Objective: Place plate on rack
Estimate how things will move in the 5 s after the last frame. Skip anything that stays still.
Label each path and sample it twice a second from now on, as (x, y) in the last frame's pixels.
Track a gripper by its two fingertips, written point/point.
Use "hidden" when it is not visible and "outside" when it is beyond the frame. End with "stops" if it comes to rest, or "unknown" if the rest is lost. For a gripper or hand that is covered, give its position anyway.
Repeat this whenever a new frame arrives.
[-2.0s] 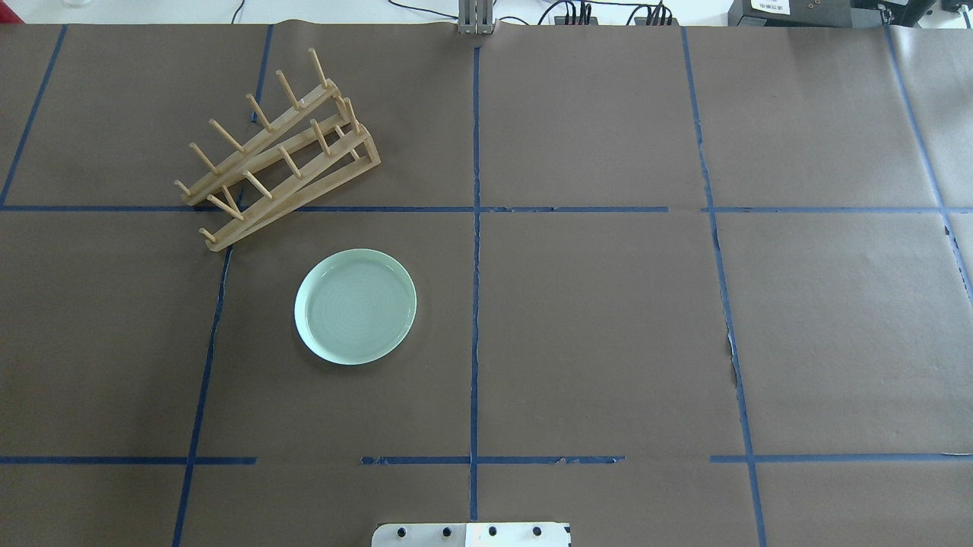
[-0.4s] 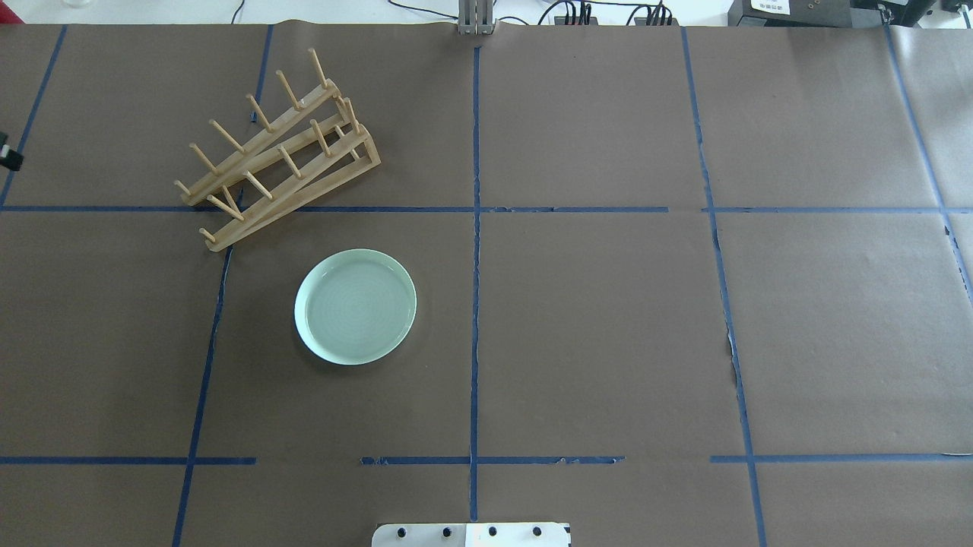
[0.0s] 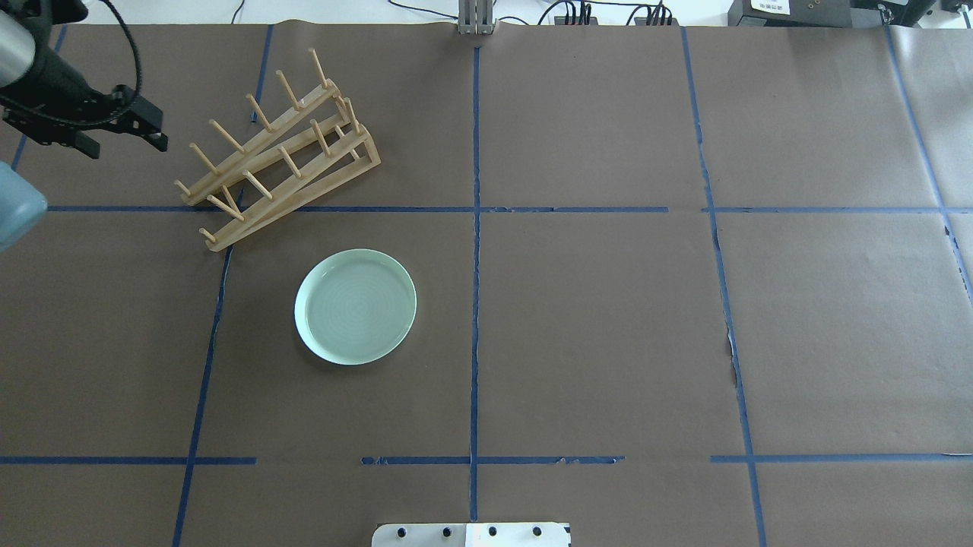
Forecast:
pale green plate: (356, 307) (356, 307) (356, 307) (356, 307) (356, 307) (355, 307) (349, 306) (351, 297) (373, 238) (350, 160) (317, 98)
robot's left gripper: (101, 153)/(164, 148) (270, 183)/(333, 169) (360, 236)/(417, 222) (385, 279)/(428, 268) (396, 290)/(421, 285) (403, 292)/(412, 290) (399, 293)/(406, 291) (404, 285)/(406, 285) (423, 203)/(425, 203) (383, 30)/(385, 29) outside

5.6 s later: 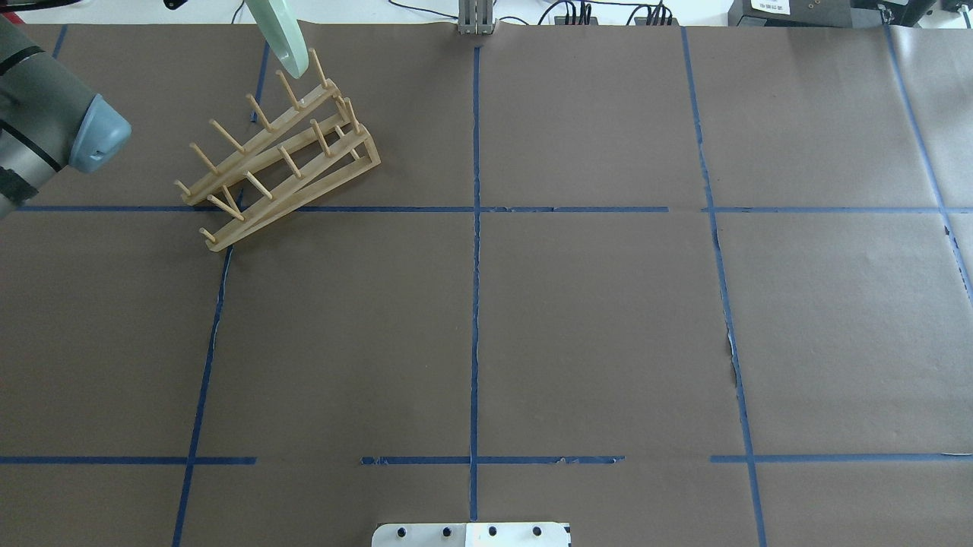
pale green plate: (274, 17) (293, 30) (305, 53) (308, 75) (319, 85) stops
robot's left gripper: outside outside outside (299, 36)/(299, 35) (292, 58)/(301, 29) (252, 91)/(281, 45) (112, 126)/(167, 112) outside outside outside outside

